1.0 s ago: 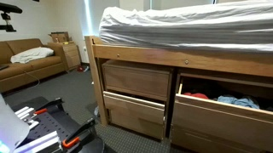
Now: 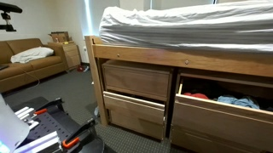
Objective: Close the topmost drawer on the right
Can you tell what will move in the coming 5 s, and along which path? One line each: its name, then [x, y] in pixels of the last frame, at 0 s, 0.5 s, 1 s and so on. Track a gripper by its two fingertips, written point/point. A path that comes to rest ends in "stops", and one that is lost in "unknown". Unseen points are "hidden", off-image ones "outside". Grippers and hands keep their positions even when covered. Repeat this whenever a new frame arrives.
gripper: outside outside outside [15, 0]/[49, 18] [66, 29]/[93, 36] [58, 36]/[88, 42] [55, 26]/[96, 30] [38, 6]/[95, 12] [86, 39]/[121, 37] [76, 103]/[116, 104] [74, 114]/[114, 115]

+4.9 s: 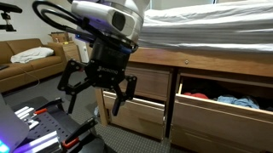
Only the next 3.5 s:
gripper: [73, 113]/[113, 115] [99, 134]/[129, 133] [120, 149]/[145, 151] [123, 149]/[148, 151] [150, 138]/[174, 135] [183, 121]/[204, 112] [186, 120]/[208, 111] [176, 125]/[192, 118]

